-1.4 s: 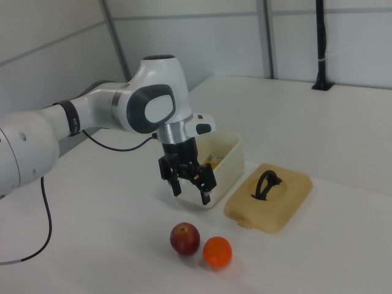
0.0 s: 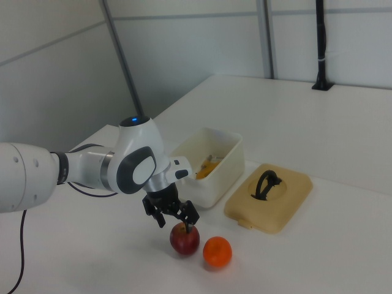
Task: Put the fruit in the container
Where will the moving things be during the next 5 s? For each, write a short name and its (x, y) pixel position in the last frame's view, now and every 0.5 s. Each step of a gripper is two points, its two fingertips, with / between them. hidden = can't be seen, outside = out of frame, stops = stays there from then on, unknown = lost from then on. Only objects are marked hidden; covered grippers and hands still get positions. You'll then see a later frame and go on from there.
red apple: (185, 239) (185, 239) (184, 239) (188, 208) (192, 176) (197, 157) (202, 183) hidden hidden hidden hidden
orange: (217, 252) (217, 252) (217, 252) (217, 252) (217, 252) (217, 252) (217, 252) (217, 252) (217, 252) (217, 252) (216, 243)
gripper: (190, 231)/(164, 226) (195, 232)/(169, 228) (198, 234)/(173, 230) (196, 233)/(174, 230) (194, 175)/(172, 170) (208, 155)/(187, 149) (204, 164)/(180, 159) (201, 203)/(176, 198) (218, 233)/(192, 227) (226, 252)/(200, 247) (231, 256)/(209, 253)

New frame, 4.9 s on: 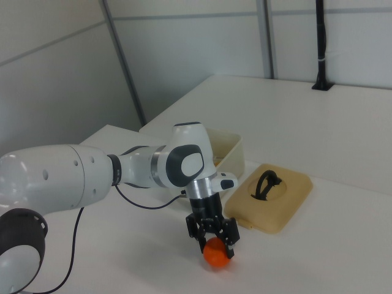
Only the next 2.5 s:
orange: (217, 252) (210, 212) (202, 172) (191, 163) (182, 181) hidden
gripper: (232, 256)/(207, 252) (230, 236)/(209, 232) (230, 166)/(210, 161) (207, 150)/(184, 144) (198, 181)/(172, 179) (209, 197)/(181, 193)

